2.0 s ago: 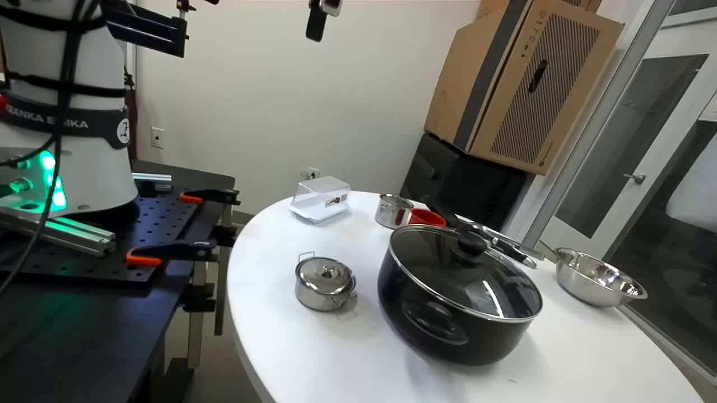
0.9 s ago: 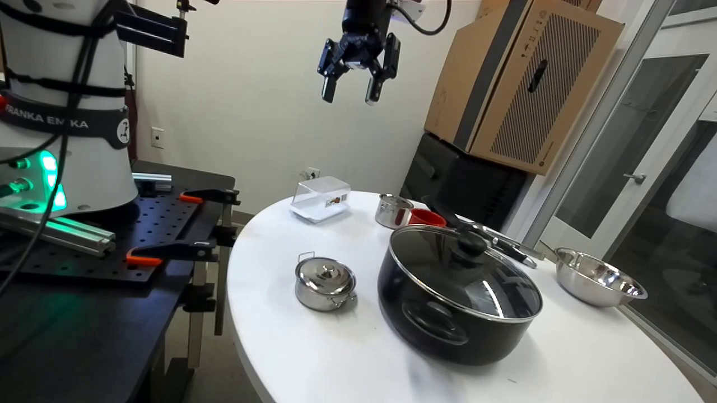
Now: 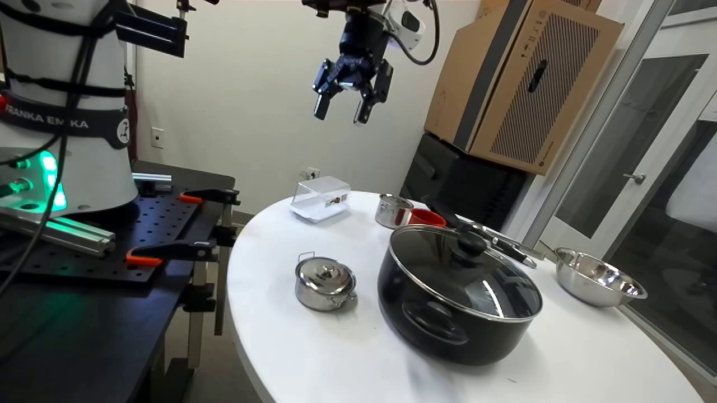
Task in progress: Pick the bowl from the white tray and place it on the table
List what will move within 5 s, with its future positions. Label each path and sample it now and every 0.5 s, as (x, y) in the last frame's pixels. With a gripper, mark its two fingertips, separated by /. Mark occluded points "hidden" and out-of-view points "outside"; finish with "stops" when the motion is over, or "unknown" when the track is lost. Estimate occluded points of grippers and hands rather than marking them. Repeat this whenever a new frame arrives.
gripper: (356, 126)/(320, 120) (345, 158)/(313, 147) (343, 169)/(313, 158) (348, 181)/(318, 171) (350, 181)/(320, 171) (348, 178)/(319, 167) (347, 179)/(319, 168) (343, 182)/(316, 170) (343, 183)/(316, 172) (340, 187)/(314, 175) (339, 189)/(313, 178)

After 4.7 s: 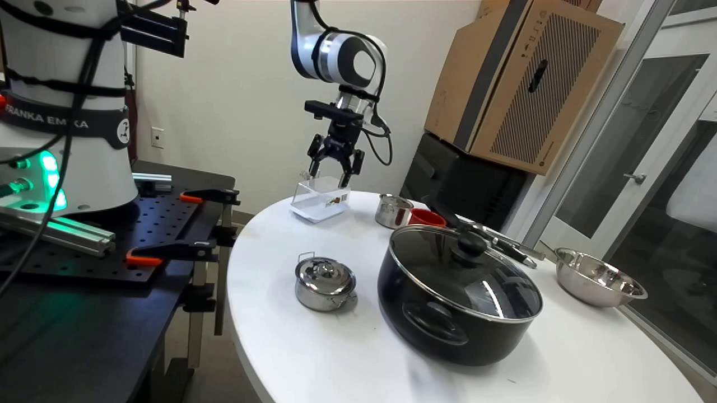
clear plastic container: (322, 196) (322, 196) (322, 196) (323, 196) (327, 188) (337, 177) (344, 187) (344, 208) (344, 220) (345, 227) (345, 229)
gripper: (340, 188)/(313, 176) (339, 191)/(312, 179) (338, 194)/(311, 182) (335, 196)/(311, 185) (339, 191)/(315, 181) (348, 168)/(323, 159) (358, 188)/(335, 176) (353, 207)/(332, 194) (353, 226)/(334, 211) (358, 227)/(336, 212) (366, 206)/(344, 192)

